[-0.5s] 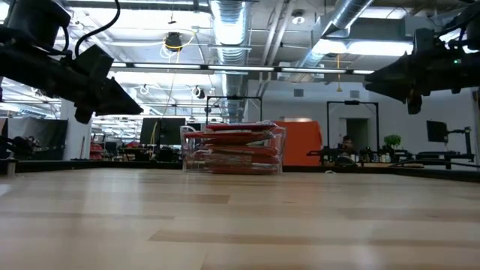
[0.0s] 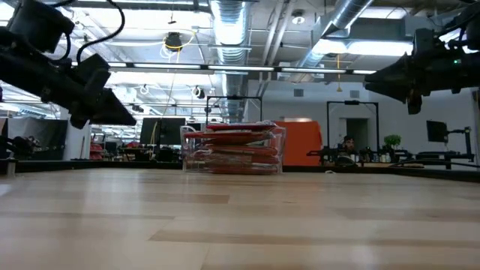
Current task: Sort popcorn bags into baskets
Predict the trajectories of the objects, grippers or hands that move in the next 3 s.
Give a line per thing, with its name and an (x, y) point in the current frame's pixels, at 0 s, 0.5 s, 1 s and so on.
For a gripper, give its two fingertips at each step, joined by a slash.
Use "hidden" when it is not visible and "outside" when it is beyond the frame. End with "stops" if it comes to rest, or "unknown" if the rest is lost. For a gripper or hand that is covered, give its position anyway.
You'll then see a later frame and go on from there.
robot's left gripper: (136, 119)/(136, 119) (127, 135)/(127, 135) stops

